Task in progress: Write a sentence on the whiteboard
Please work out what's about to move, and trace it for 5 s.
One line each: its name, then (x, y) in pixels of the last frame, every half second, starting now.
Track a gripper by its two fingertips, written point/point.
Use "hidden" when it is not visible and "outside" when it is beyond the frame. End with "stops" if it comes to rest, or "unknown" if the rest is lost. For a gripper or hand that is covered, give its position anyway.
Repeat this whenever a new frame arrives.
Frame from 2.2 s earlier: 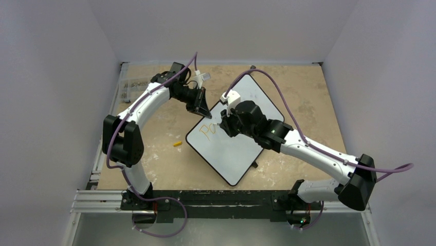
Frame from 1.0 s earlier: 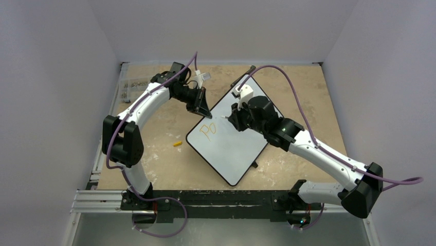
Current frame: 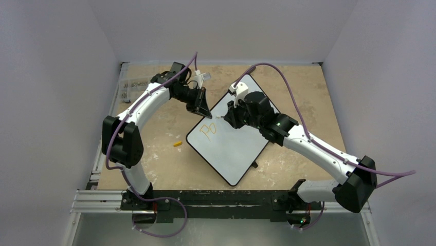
white marker pen: (223, 118) (222, 120) (225, 122) (228, 124) (228, 125) (226, 126) (227, 122) (229, 116) stops
robot's right gripper: (225, 117)/(227, 116) (223, 119)/(225, 118) (227, 123)/(228, 122) (230, 122)/(231, 122) (230, 126)/(231, 125) (229, 127)/(230, 126) (228, 117)/(230, 116) stops

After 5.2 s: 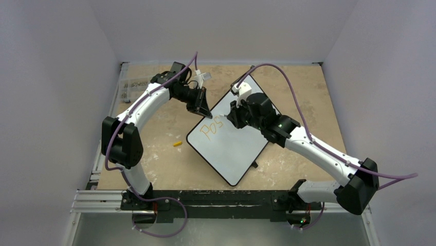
white marker pen: (227, 117) (232, 124) (230, 121) (224, 113) (224, 113) (227, 113) (229, 112) (229, 113) (231, 110) (230, 109) (227, 107)
robot's right gripper: (229, 116)/(230, 115) (233, 124)/(235, 123) (231, 119)/(233, 118) (224, 112)/(225, 111) (228, 113)/(229, 112) (229, 112)/(230, 111) (230, 110)/(232, 110) (230, 112)/(232, 111) (233, 109)/(235, 109) (232, 109)/(234, 108) (229, 106)/(231, 105)

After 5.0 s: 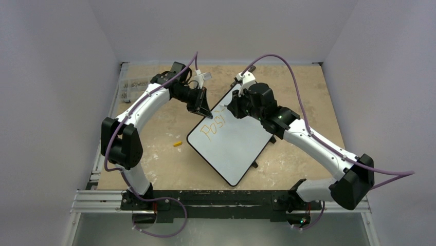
white marker pen: (227, 107) (229, 111) (234, 116) (234, 114) (234, 110) (236, 107) (236, 105) (234, 104) (237, 109) (238, 110) (233, 101)
robot's right gripper: (229, 106)/(231, 105) (231, 109)/(232, 108) (237, 117)/(238, 117) (237, 114)/(239, 113) (236, 109)/(238, 108) (238, 106)/(240, 105) (238, 102)/(240, 101) (236, 103)/(237, 102) (241, 113)/(243, 112) (240, 106)/(241, 105) (233, 102)/(235, 101)

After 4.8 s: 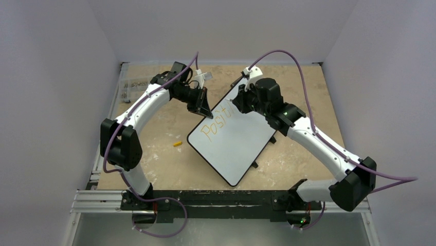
white marker pen: (233, 101) (232, 102) (233, 102) (238, 100) (237, 100) (235, 101) (237, 104) (239, 107) (239, 107) (240, 106) (238, 100)
robot's right gripper: (235, 100)/(236, 100) (234, 101)/(235, 100) (235, 102)/(237, 101) (239, 99)/(241, 99) (243, 98)/(244, 98) (238, 100)/(240, 100) (237, 101)/(239, 101) (241, 107)/(242, 106) (242, 108)/(243, 108) (241, 104)/(243, 103) (239, 99)/(241, 98)

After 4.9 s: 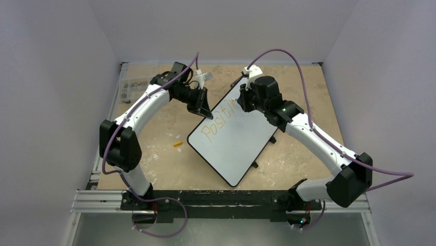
white marker pen: (238, 101) (240, 97) (241, 97) (242, 102) (246, 110) (241, 98) (240, 96) (241, 97) stops
robot's right gripper: (239, 100)/(241, 99) (241, 97)/(242, 97) (243, 96)/(244, 95) (243, 101)/(245, 100) (247, 109)/(249, 109) (243, 94)/(245, 94) (240, 95)/(241, 94) (243, 96)/(244, 96) (246, 94)/(248, 94) stops

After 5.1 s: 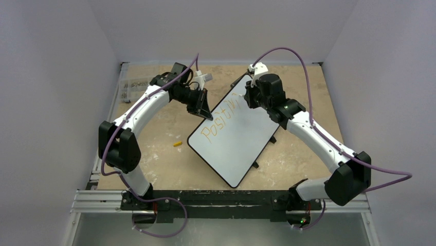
white marker pen: (244, 97) (246, 93) (245, 92) (244, 92) (246, 98) (249, 101) (250, 96) (251, 91) (249, 87) (249, 90) (251, 92)
robot's right gripper: (246, 96)/(248, 96) (248, 93)/(249, 93) (247, 92)/(249, 92) (244, 90)/(246, 90) (247, 96)/(248, 96) (250, 102)/(252, 101) (251, 98)/(252, 97) (252, 93)/(253, 93) (250, 85)/(252, 84) (250, 88)/(251, 88) (252, 93)/(254, 93)

